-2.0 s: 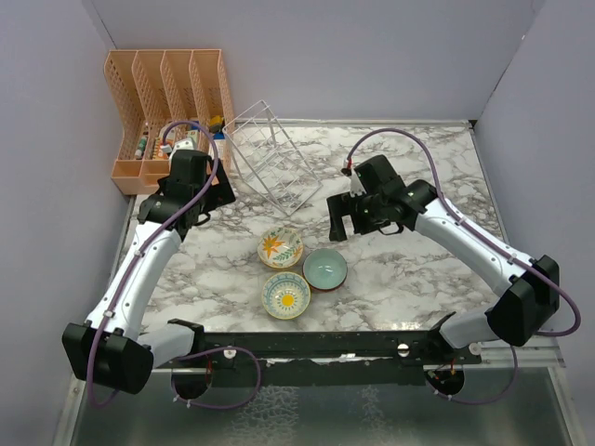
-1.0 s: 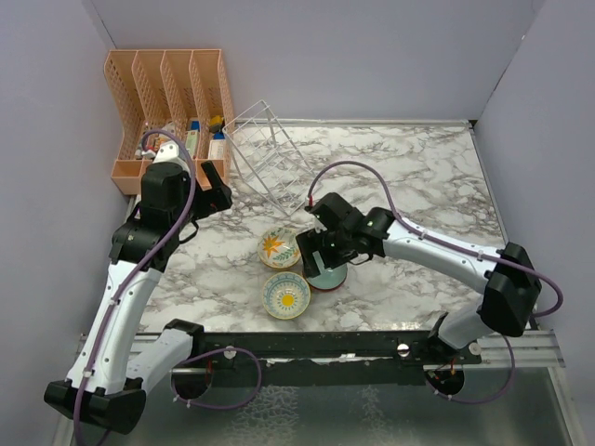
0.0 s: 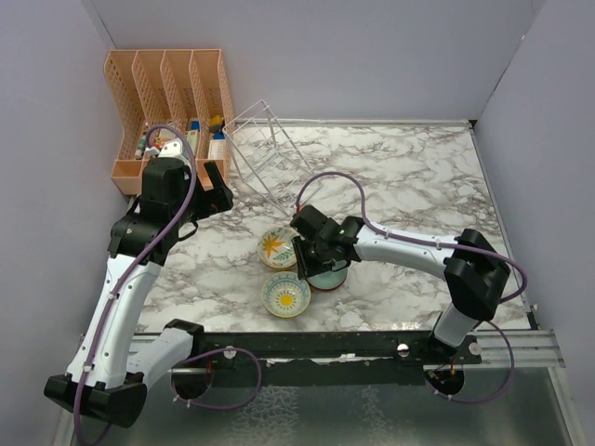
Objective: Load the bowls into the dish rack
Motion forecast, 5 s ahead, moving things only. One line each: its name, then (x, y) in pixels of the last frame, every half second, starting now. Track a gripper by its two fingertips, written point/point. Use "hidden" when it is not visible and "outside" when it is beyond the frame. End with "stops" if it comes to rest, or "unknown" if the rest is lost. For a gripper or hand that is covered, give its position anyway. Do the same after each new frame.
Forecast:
pale green bowl: (325, 269) (323, 265) (320, 252) (307, 219) (295, 177) (294, 162) (295, 165) (292, 172) stops
robot's left gripper: (196, 203)/(231, 193) (196, 203)/(232, 196) (196, 203)/(232, 196) (195, 197)/(231, 190) (194, 195)/(231, 188) (198, 200)/(235, 195) (200, 202)/(236, 198) (200, 204)/(237, 200) stops
robot's right gripper: (301, 275)/(309, 273) (304, 265)/(306, 264) (308, 257)/(309, 257) (302, 203)/(304, 203) (296, 163)/(297, 163) (297, 158)/(297, 159) (300, 160)/(300, 160) (298, 164)/(298, 165) (296, 166)/(296, 167) (293, 176)/(292, 177) (290, 181)/(289, 187)

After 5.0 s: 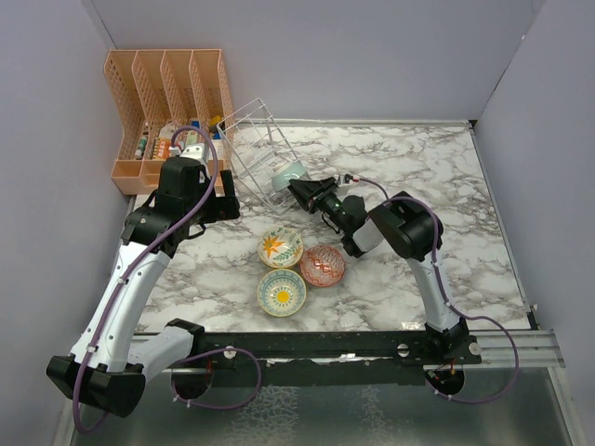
blue zigzag bowl with red interior: (323, 266) (323, 266) (323, 266) (323, 266) (323, 266) hidden (325, 265) (324, 258) (316, 187) (283, 146) (280, 136)
robot's left gripper: (202, 208)/(238, 204) (202, 208)/(238, 204) (199, 203)/(236, 200) (197, 203)/(234, 199) (192, 203)/(230, 199) (190, 204)/(228, 200) (190, 204)/(228, 201) (190, 204)/(228, 201) (185, 192)/(224, 188) stops
robot's right gripper: (290, 181)/(289, 186) (297, 187)/(295, 196) (306, 180)/(317, 187) (309, 264)/(327, 252) (318, 288)/(332, 269) (315, 291)/(326, 274) (318, 285)/(322, 280) (318, 270)/(319, 268) (304, 192)/(306, 192) (284, 140)/(284, 140) (286, 123)/(286, 124)

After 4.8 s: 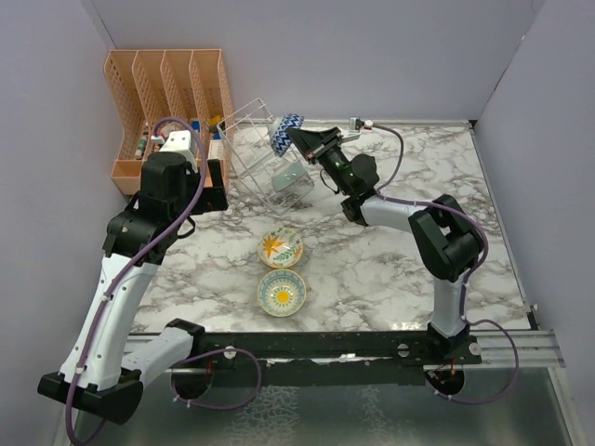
blue zigzag bowl with red interior: (285, 134) (271, 140) (275, 151) (277, 157) (281, 162) stops
robot's left gripper: (183, 192)/(223, 189) (187, 195)/(227, 194) (189, 199)/(228, 199) (189, 200)/(229, 202) (190, 200)/(230, 203) (189, 200)/(229, 203) (190, 200)/(230, 203) (190, 199)/(230, 202) (176, 187)/(219, 184) (161, 182)/(204, 171) (157, 184)/(200, 171)
robot's right gripper: (287, 129)/(287, 130) (274, 134)/(274, 135) (277, 146)/(277, 146) (279, 151)/(279, 151) (281, 152)/(281, 155) (281, 149)/(282, 158) (289, 153)/(290, 166) (290, 156)/(294, 170) (272, 203)/(292, 203) (250, 257)/(266, 244) (253, 267)/(268, 254)

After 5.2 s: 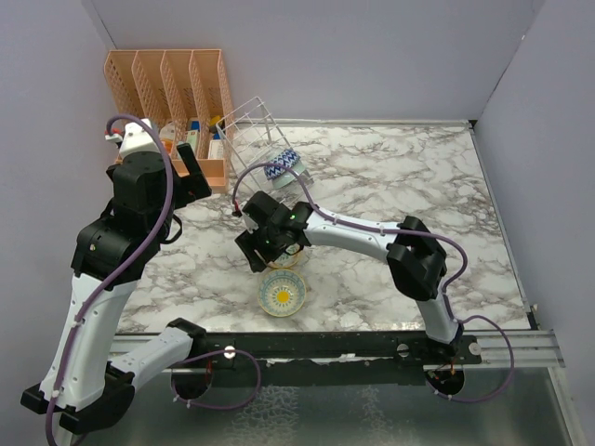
orange flower bowl: (280, 247) (280, 247) (280, 247) (281, 241) (279, 217) (269, 172) (266, 157) (262, 142) (270, 141) (271, 148) (272, 152)
robot's right gripper: (254, 270)/(268, 257) (256, 268)/(267, 259) (261, 264)/(264, 261) (264, 251)/(266, 250) (272, 220)/(274, 220) (277, 153)/(278, 154) (285, 112)/(285, 113) (277, 129)/(277, 130) (282, 137)/(282, 138) (282, 142)/(282, 143) (283, 145)/(282, 152)

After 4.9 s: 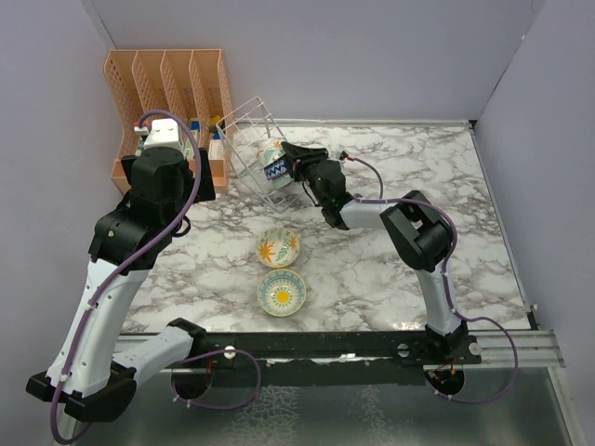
orange flower bowl: (278, 247) (278, 247) (278, 247) (278, 247) (278, 247) hidden hidden (260, 158) (259, 135) (262, 116) (260, 127)
robot's left gripper: (158, 180)/(203, 176) (161, 179)/(206, 175) (163, 180)/(208, 175) (161, 176)/(206, 169) (161, 176)/(205, 167) (159, 177)/(203, 167) (153, 177)/(198, 167) (140, 170)/(187, 158) (135, 167)/(183, 156) (138, 166)/(186, 158) (143, 171)/(190, 164)
robot's right gripper: (283, 144)/(282, 150) (289, 149)/(288, 158) (295, 155)/(296, 168) (265, 200)/(283, 201) (244, 274)/(263, 256) (253, 270)/(267, 254) (264, 259)/(265, 257) (245, 210)/(246, 209) (260, 121)/(260, 122) (273, 101)/(272, 102) (266, 116)/(266, 118)

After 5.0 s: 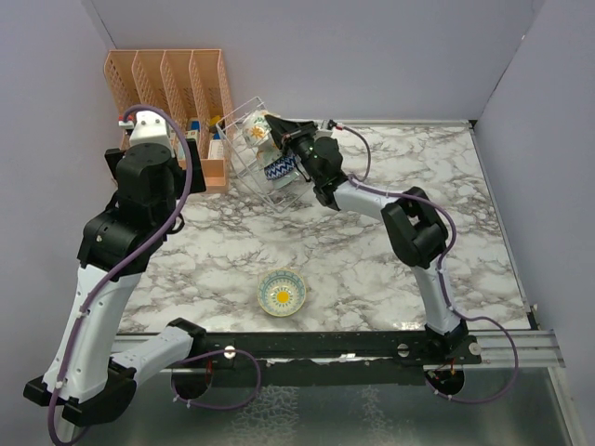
orange flower bowl: (259, 128) (260, 135) (264, 141) stops
robot's left gripper: (143, 171)/(190, 165) (145, 172)/(192, 166) (146, 172)/(193, 167) (148, 172)/(195, 168) (148, 172)/(195, 168) (149, 167)/(196, 161) (155, 165)/(201, 157) (154, 166)/(200, 158) stops
robot's right gripper: (266, 118)/(266, 119) (268, 124)/(268, 125) (270, 132)/(269, 136) (276, 135)/(275, 143) (281, 143)/(280, 153) (282, 170)/(290, 179) (269, 287)/(279, 273) (262, 328)/(269, 308) (257, 320)/(267, 300) (261, 318)/(269, 304) (263, 315)/(267, 307)

